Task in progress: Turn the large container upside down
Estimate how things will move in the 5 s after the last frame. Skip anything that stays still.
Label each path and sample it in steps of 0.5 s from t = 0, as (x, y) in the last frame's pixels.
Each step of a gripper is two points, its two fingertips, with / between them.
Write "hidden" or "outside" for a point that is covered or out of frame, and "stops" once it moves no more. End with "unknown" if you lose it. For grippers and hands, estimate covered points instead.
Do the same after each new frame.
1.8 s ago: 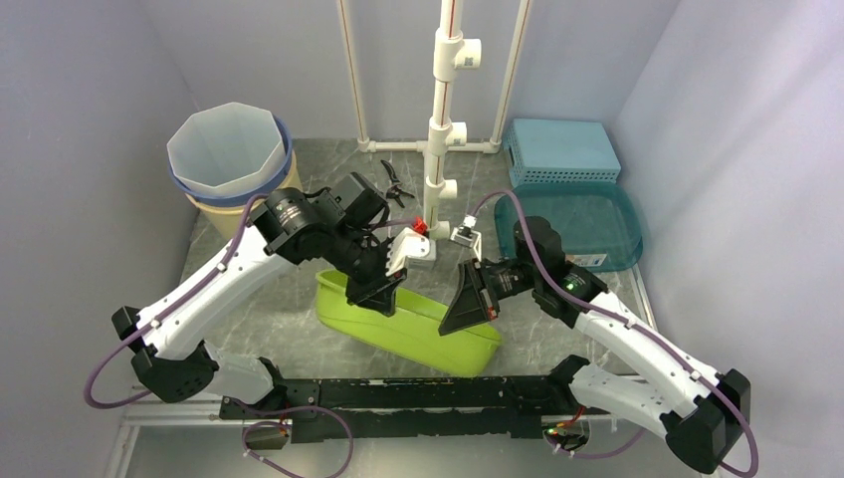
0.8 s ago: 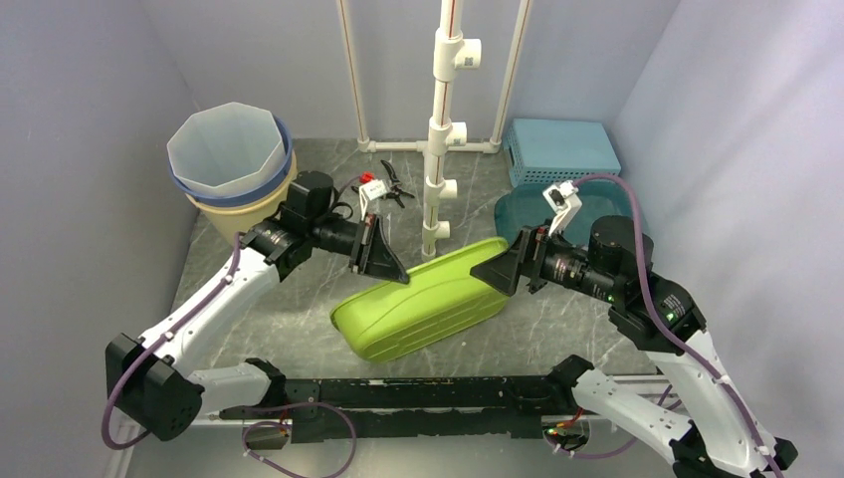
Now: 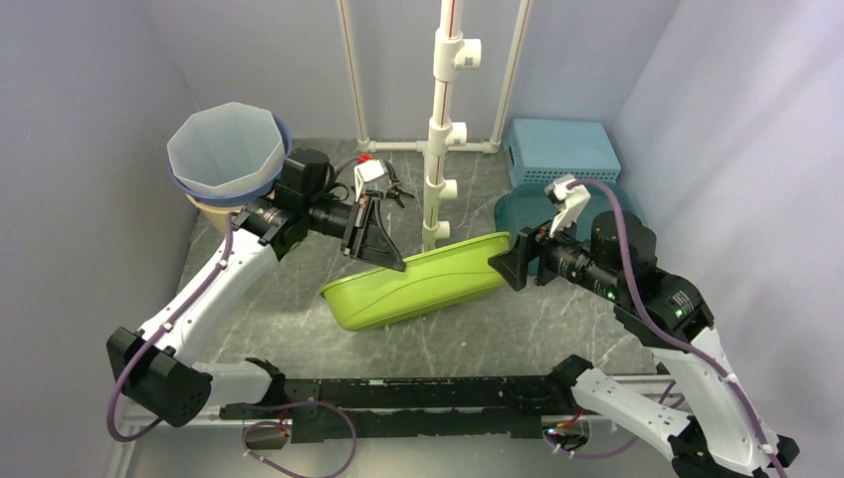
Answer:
lime green plastic tub: (417, 283) (409, 290) (404, 296) (399, 305) (398, 313) (399, 302) (395, 302) (392, 314) (392, 318) stops
robot's left gripper: (404, 267)/(404, 267) (395, 276)/(395, 276) (392, 281)/(392, 281) (391, 282)/(391, 282) (381, 265)/(387, 284) (350, 251)/(374, 271) (314, 255)/(351, 260) (315, 263)/(352, 268) (324, 263)/(358, 271) (326, 261)/(358, 272) (338, 272)/(367, 282)
robot's right gripper: (489, 258)/(517, 242) (482, 270)/(494, 241) (476, 267)/(480, 248) (467, 278)/(467, 275) (461, 300)/(462, 298) (465, 259)/(466, 259) (467, 274)/(468, 274) (471, 289)/(479, 290) (472, 285)/(503, 287) (457, 314)/(479, 324) (448, 323)/(475, 336)

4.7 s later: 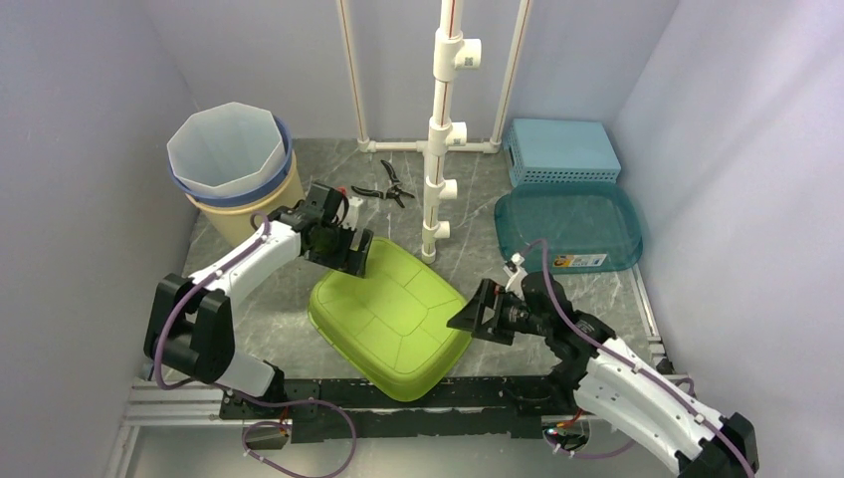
lime green plastic tub: (392, 318) (402, 322) (418, 322) (437, 322) (467, 321) (478, 322) (507, 320) (526, 318) (525, 318) (533, 318) (559, 318)
robot's left gripper: (332, 265)/(363, 274) (341, 278)/(368, 286) (354, 292)/(379, 295) (369, 310)/(396, 315) (393, 324)/(419, 329) (405, 322)/(431, 330) (449, 321)/(474, 332) (413, 305)/(443, 317) (332, 286)/(372, 292) (318, 290)/(359, 294) (319, 292)/(360, 296)
robot's right gripper: (449, 322)/(472, 332) (451, 316)/(481, 330) (468, 300)/(500, 316) (481, 284)/(513, 299) (489, 269)/(522, 286) (506, 270)/(540, 288) (516, 269)/(550, 289) (497, 271)/(528, 288) (438, 300)/(468, 307) (406, 302)/(441, 305) (446, 299)/(482, 307)

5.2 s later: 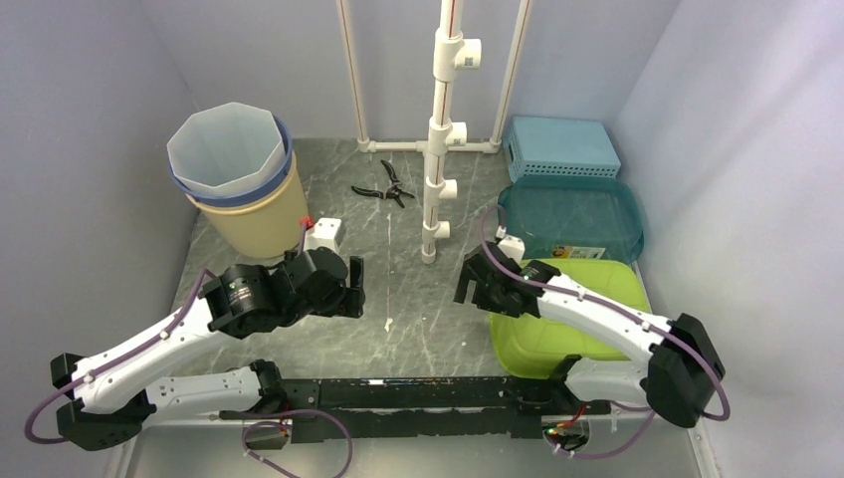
lime green plastic tub: (571, 318) (596, 317) stops
white octagonal bin: (236, 169) (236, 169) (236, 169) (236, 169) (236, 169) (236, 169) (236, 169) (248, 175) (284, 193) (321, 220) (328, 240)
beige bucket with blue inner bucket: (241, 186) (241, 186) (241, 186) (241, 186) (241, 186) (241, 186) (241, 186) (253, 192) (288, 208) (323, 231) (330, 251)
robot's left gripper: (321, 292)/(363, 296) (322, 292)/(363, 297) (310, 238)/(354, 246) (241, 155)/(288, 154) (245, 153)/(283, 153) (257, 159)/(281, 160) (271, 161)/(276, 162) (280, 167)/(280, 167) (312, 187)/(312, 187) (352, 225)/(352, 225) (359, 254)/(359, 254)
robot's right gripper: (461, 296)/(498, 306) (487, 294)/(524, 310) (461, 290)/(491, 300) (439, 314)/(469, 317) (435, 316)/(464, 318) (436, 317)/(464, 319) (436, 317)/(465, 319) (436, 316)/(465, 319) (438, 315)/(467, 318) (449, 306)/(478, 311) (449, 301)/(478, 306)

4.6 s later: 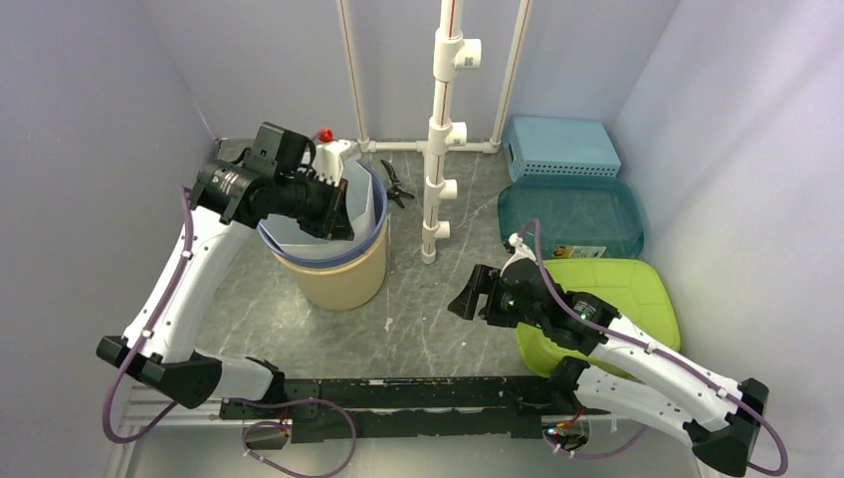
white octagonal bin: (324, 226) (330, 245) (319, 227) (309, 209) (296, 194) (324, 205) (373, 247) (411, 290) (427, 296) (434, 316) (420, 281)
beige bucket with blue inner bucket: (327, 236) (331, 256) (332, 256) (334, 255) (333, 256) (332, 257) (332, 255) (331, 252) (331, 252) (326, 250) (310, 243)
robot's left gripper: (353, 237)/(353, 237) (358, 258)/(358, 258) (349, 232)/(349, 232) (325, 215)/(325, 215) (289, 203)/(289, 203) (272, 207)/(272, 207) (325, 225)/(325, 225) (371, 248)/(371, 248) (398, 267)/(398, 267) (451, 331)/(451, 331) (446, 307)/(446, 307)
robot's right gripper: (451, 305)/(480, 311) (446, 297)/(474, 303) (428, 298)/(454, 303) (429, 299)/(455, 304) (430, 299)/(456, 305) (437, 288)/(458, 289) (494, 273)/(513, 276) (520, 277)/(542, 290) (530, 278)/(557, 301) (528, 278)/(555, 301) (504, 284)/(534, 304)

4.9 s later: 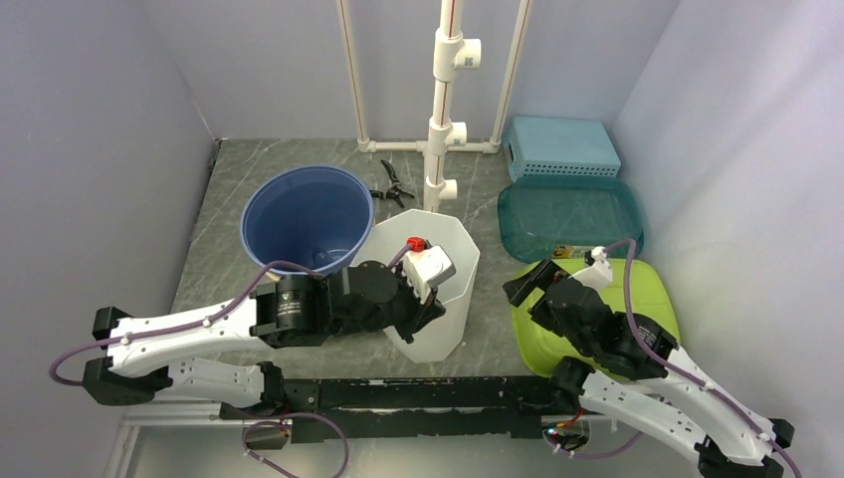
white octagonal bin: (418, 281) (434, 280) (447, 284) (459, 305) (467, 337) (450, 340) (413, 319) (401, 310) (405, 319) (413, 328) (415, 331)
beige bucket with blue inner bucket: (310, 243) (312, 244) (313, 244) (313, 244) (313, 244) (311, 244) (298, 237) stops
robot's left gripper: (444, 308)/(444, 308) (459, 304)/(459, 304) (486, 307)/(486, 307) (483, 322)/(483, 322) (447, 350)/(447, 350) (407, 365)/(407, 365) (370, 348)/(370, 348) (365, 356)/(394, 366) (386, 372)/(422, 399) (422, 340)/(456, 375) (419, 242)/(455, 261)
robot's right gripper: (507, 284)/(536, 304) (501, 286)/(534, 305) (512, 278)/(547, 296) (512, 279)/(548, 295) (497, 290)/(532, 302) (494, 294)/(532, 306) (486, 311)/(525, 321) (469, 305)/(508, 311) (452, 293)/(490, 291) (446, 296)/(483, 292) (442, 297)/(479, 295)

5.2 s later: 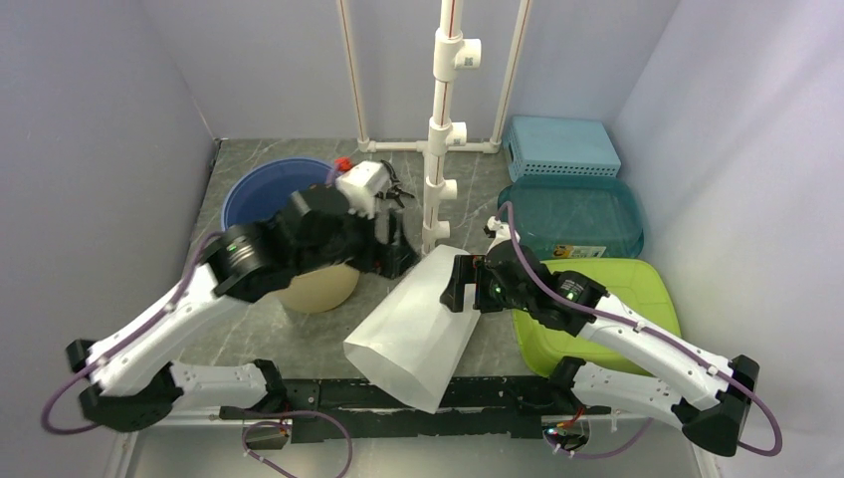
beige bucket with blue inner bucket: (293, 234) (293, 234) (293, 230) (307, 201) (325, 161) stops
robot's left gripper: (381, 243)/(416, 255) (317, 279)/(359, 283) (296, 271)/(340, 274) (333, 230)/(370, 236) (327, 251)/(363, 258) (319, 248)/(357, 251) (319, 279)/(350, 278) (333, 327)/(352, 322) (344, 332)/(363, 322) (351, 341)/(370, 332) (361, 359)/(380, 350)
robot's right gripper: (443, 298)/(479, 295) (441, 296)/(477, 294) (441, 295)/(478, 293) (446, 297)/(484, 295) (446, 297)/(484, 295) (451, 296)/(490, 295) (471, 269)/(510, 271) (457, 253)/(490, 251) (450, 253)/(481, 250) stops

